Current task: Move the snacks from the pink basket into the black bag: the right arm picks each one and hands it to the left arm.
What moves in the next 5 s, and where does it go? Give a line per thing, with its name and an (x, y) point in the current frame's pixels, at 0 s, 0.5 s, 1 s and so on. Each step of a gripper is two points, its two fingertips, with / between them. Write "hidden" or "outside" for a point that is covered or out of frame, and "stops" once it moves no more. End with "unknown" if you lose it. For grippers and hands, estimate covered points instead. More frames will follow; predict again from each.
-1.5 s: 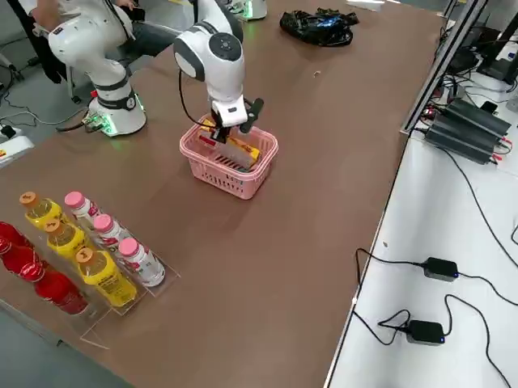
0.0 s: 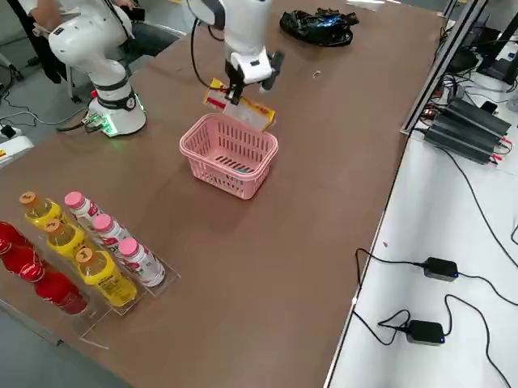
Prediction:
yellow snack packet: (240, 106) (259, 73) (279, 41) (299, 8) (302, 5) (306, 1) stops
robot's right gripper: (236, 102)/(238, 97) (261, 60)/(262, 55) (282, 32)/(282, 27) (292, 4)/outside outside stops

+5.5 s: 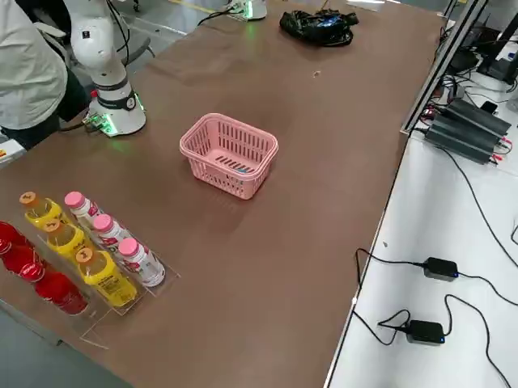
yellow snack packet: (306, 0) (305, 0) (305, 0) (304, 0) (303, 0) hidden hidden hidden hidden hidden (316, 14)
robot's left gripper: outside outside outside outside outside outside outside outside outside outside (330, 7)/(326, 4)
robot's right gripper: outside outside outside outside outside outside outside (300, 1)/outside (289, 31)/(294, 16) (276, 73)/(285, 58) (265, 114)/(274, 96)

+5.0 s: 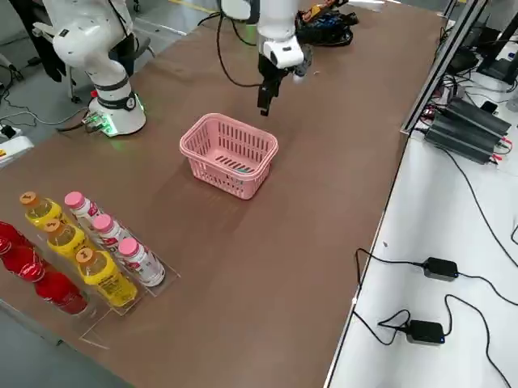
robot's left gripper: (330, 7)/(326, 4) (344, 9)/outside outside outside outside outside outside outside outside outside outside
robot's right gripper: (265, 114)/(274, 96) (249, 140)/(258, 121) (242, 151)/(252, 132) (239, 154)/(249, 135) (234, 163)/(245, 145) (234, 168)/(244, 150) (235, 171)/(244, 153) (234, 176)/(243, 159) (232, 180)/(241, 163) (231, 182)/(239, 165) (232, 182)/(239, 168)

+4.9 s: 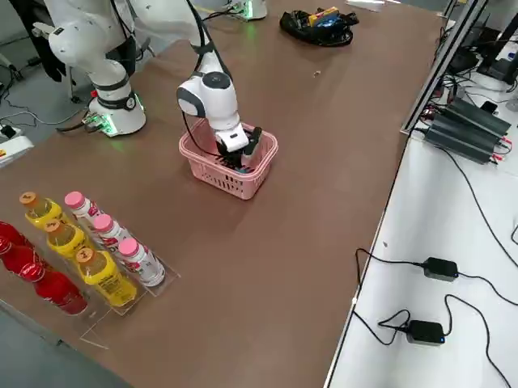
teal snack packet: (234, 168) (234, 168) (234, 168) (234, 168) (234, 166) (234, 163) (234, 153) (235, 143) (247, 117) (261, 87) (279, 52)
robot's right gripper: (232, 182)/(239, 167) (233, 183)/(239, 170) (234, 182)/(239, 171) (235, 180)/(238, 173) (236, 180)/(239, 173) (238, 173)/(241, 166) (237, 157)/(239, 150) (237, 151)/(239, 144) (244, 134)/(245, 127) (265, 98)/(264, 91) (280, 61)/(283, 55)

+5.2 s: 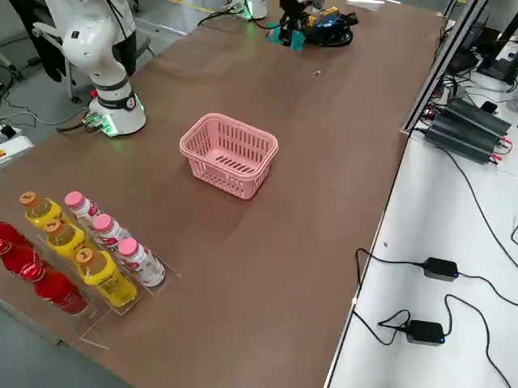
teal snack packet: (286, 37) (295, 28) (304, 19) (313, 11) (323, 2) (324, 2) stops
robot's right gripper: (287, 46)/(289, 40) (300, 28)/(304, 23) (302, 19)/(309, 16) (310, 8)/(318, 7) (322, 1)/(329, 0) outside outside outside outside outside outside

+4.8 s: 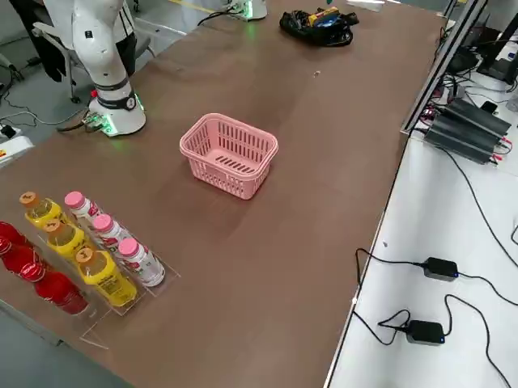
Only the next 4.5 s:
teal snack packet: (327, 0) hidden hidden hidden hidden hidden hidden (332, 17) stops
robot's left gripper: outside outside outside outside (336, 0)/outside (336, 9)/(329, 1) outside outside outside outside
robot's right gripper: outside outside (320, 0)/outside (310, 19)/(332, 11) (307, 36)/(325, 25) (306, 53)/(320, 39) (292, 69)/(303, 55) (276, 83)/(287, 67) (250, 77)/(262, 60) (226, 70)/(238, 53)

